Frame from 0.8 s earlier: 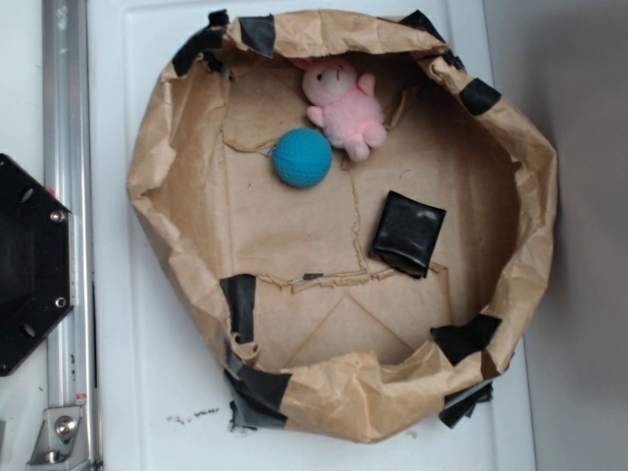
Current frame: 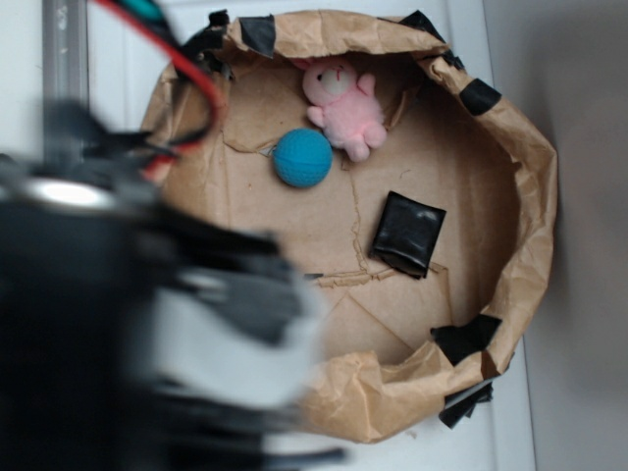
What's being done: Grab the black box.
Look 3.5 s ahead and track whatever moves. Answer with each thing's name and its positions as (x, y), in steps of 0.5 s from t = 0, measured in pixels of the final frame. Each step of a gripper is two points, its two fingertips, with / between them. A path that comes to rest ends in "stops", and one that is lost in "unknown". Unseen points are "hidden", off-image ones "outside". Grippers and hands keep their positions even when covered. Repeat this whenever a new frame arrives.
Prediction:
gripper: outside outside (280, 172)/(378, 196) (312, 189)/(410, 210) (355, 213)/(444, 227) (374, 225)/(443, 233) (299, 231)/(367, 238) (245, 216)/(324, 220)

